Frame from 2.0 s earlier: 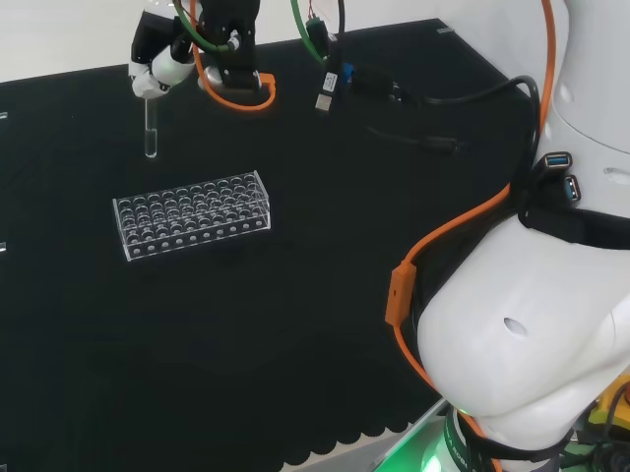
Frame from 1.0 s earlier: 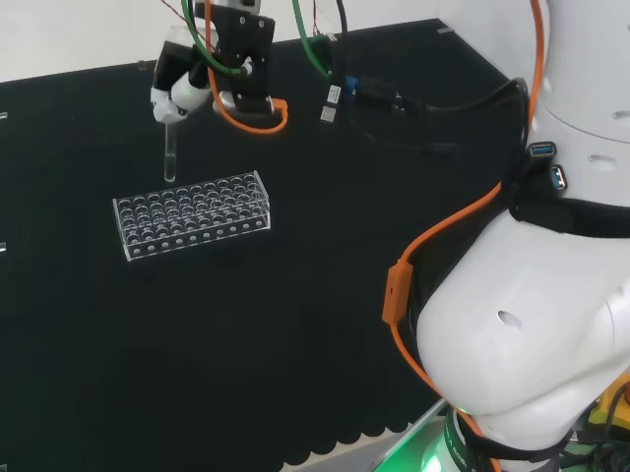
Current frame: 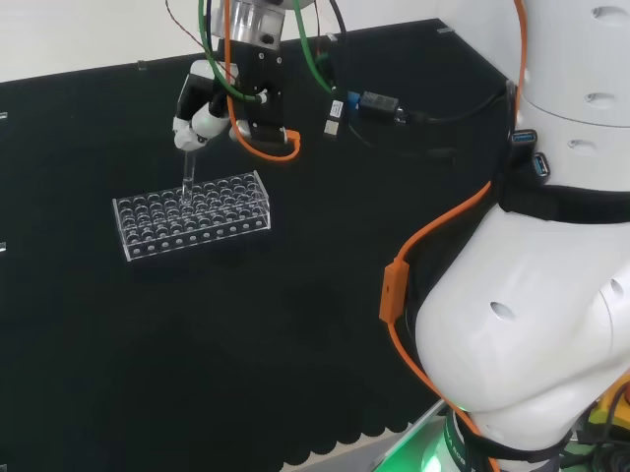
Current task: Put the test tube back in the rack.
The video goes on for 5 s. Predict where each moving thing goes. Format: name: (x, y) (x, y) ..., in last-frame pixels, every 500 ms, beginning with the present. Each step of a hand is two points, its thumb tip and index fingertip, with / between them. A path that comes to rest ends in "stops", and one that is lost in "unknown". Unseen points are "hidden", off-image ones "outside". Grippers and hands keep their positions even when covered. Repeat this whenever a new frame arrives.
clear test tube: (190, 167) (191, 166) (196, 171) (198, 175) (192, 171) (187, 169) (180, 175) (175, 179) (181, 178) stops
black and white robot hand: (185, 143)/(185, 133) (187, 142)/(187, 132) (190, 147)/(190, 137) (191, 152)/(191, 141) (185, 148)/(184, 137) (181, 148)/(180, 137) (173, 158)/(173, 146) (168, 161)/(168, 150) (174, 160)/(174, 149) stops

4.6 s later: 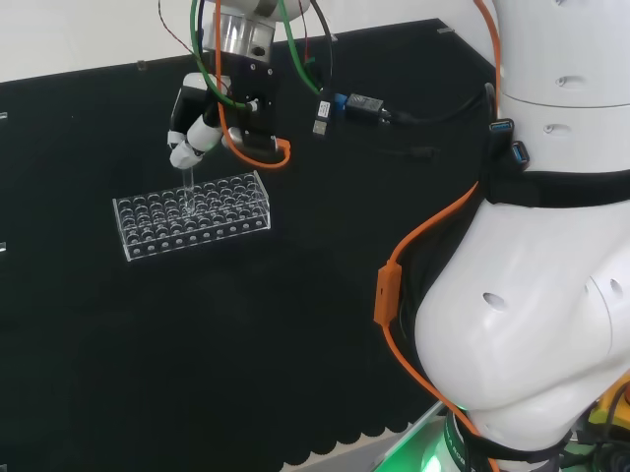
clear test tube: (188, 177) (184, 177) (181, 177) (182, 178) (183, 179) (184, 183) (185, 188) (187, 193) (187, 196) (187, 200) (187, 206)
black and white robot hand: (181, 159)/(181, 148) (175, 159)/(176, 148) (170, 158)/(170, 148) (172, 161)/(173, 150) (174, 164)/(174, 153) (175, 169)/(175, 158) (177, 174)/(177, 163) (179, 180)/(179, 169) (179, 183)/(180, 172) (177, 186)/(178, 176) (174, 190)/(175, 179)

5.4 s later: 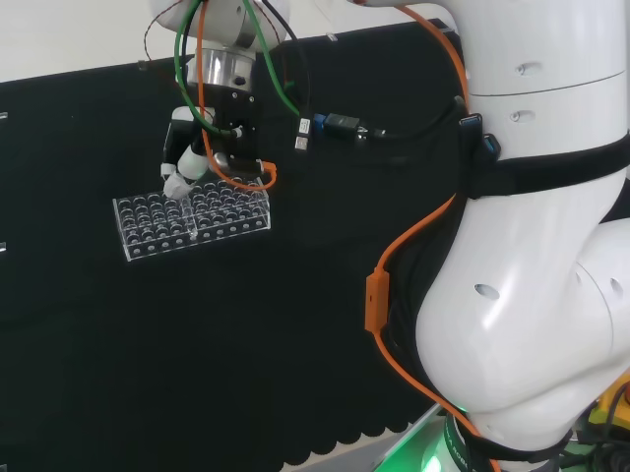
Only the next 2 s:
black and white robot hand: (174, 190)/(175, 179) (172, 194)/(161, 170) (168, 185)/(150, 145) (168, 148)/(148, 101) (168, 115)/(147, 63)

